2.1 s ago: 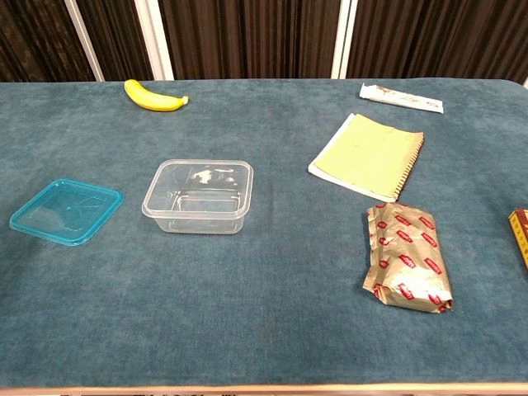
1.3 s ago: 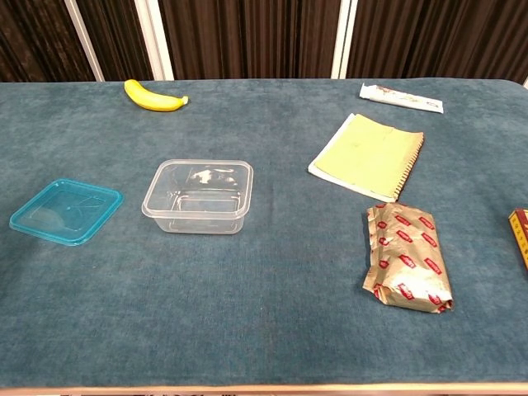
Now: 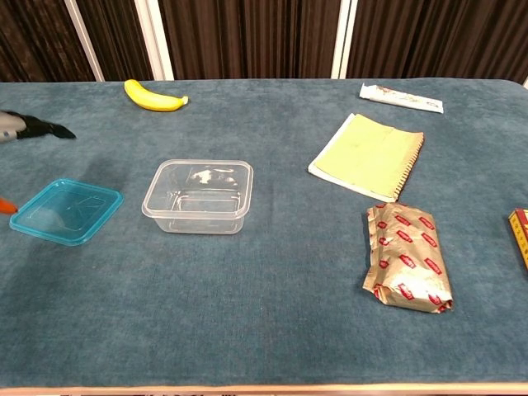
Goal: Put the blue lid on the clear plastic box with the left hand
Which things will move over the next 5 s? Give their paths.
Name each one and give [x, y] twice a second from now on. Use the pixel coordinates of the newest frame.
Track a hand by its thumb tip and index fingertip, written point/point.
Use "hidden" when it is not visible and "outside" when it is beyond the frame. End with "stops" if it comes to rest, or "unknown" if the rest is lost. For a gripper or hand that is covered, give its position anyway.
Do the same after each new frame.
blue plastic lid: [67, 211] [67, 211] [67, 211] [67, 211] [67, 211] [63, 209] [64, 175] [82, 108] [147, 122] [182, 144] [187, 162]
left robot hand: [16, 210]/[75, 137] [25, 226]/[84, 156] [35, 235]/[95, 165] [45, 243]/[106, 175] [47, 245]/[105, 177] [46, 244]/[101, 180] [49, 209]/[99, 145] [77, 144]/[113, 76] [149, 154]/[173, 88] [181, 179]/[208, 111] [187, 198]/[212, 130]

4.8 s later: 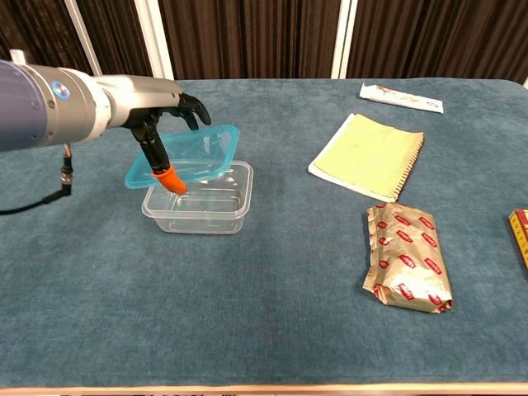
blue plastic lid: [184, 157] [191, 171] [191, 174] [196, 179] [196, 182] stops
left robot hand: [184, 192]/[209, 124] [192, 206]/[217, 139] [192, 210]/[217, 142] [198, 216]/[222, 147] [199, 219]/[222, 150] stops

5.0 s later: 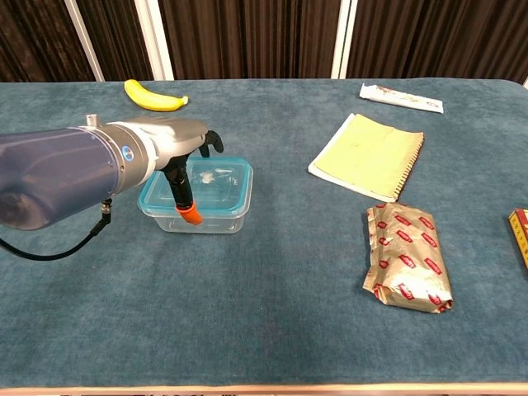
left robot hand: [199, 223]/[220, 152] [199, 224]/[219, 152] [199, 223]/[217, 151] [199, 222]/[217, 146] [198, 223]/[218, 147] [198, 224]/[218, 148] [197, 222]/[219, 145] [193, 224]/[219, 146] [192, 223]/[222, 143] [197, 198]/[227, 127] [203, 137]/[215, 130]

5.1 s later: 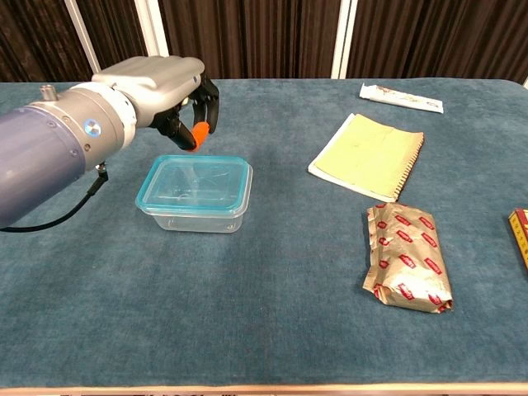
left robot hand: [205, 124]/[211, 132] [200, 130]/[205, 140] [186, 136]/[191, 148] [191, 155]/[196, 166] [193, 165]/[197, 176] [194, 172]/[197, 183] [196, 174]/[200, 185] [192, 175]/[196, 185] [198, 177]/[201, 187] [198, 170]/[205, 173] [207, 162]/[223, 137]

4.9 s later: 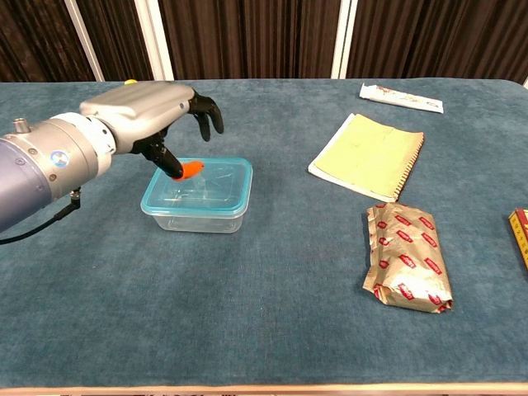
left robot hand: [202, 164]/[221, 132] [227, 151]/[231, 157] [231, 160]/[236, 167] [233, 183]/[237, 191] [230, 195]/[234, 202] [226, 203]/[230, 211] [228, 205]/[231, 212] [224, 148]/[229, 155] [232, 140]/[236, 148] [234, 152]/[238, 159] [234, 159]/[237, 166]

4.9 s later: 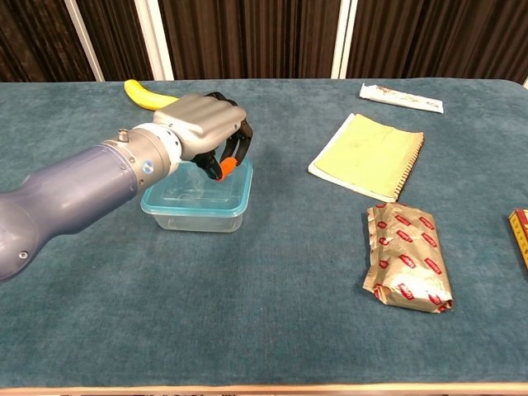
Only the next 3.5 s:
left robot hand: [233, 158]/[237, 166] [234, 162]/[238, 168] [235, 163]/[238, 170] [236, 165]/[239, 172] [237, 168]/[239, 175] [217, 136]/[228, 125] [102, 92]/[118, 50] outside

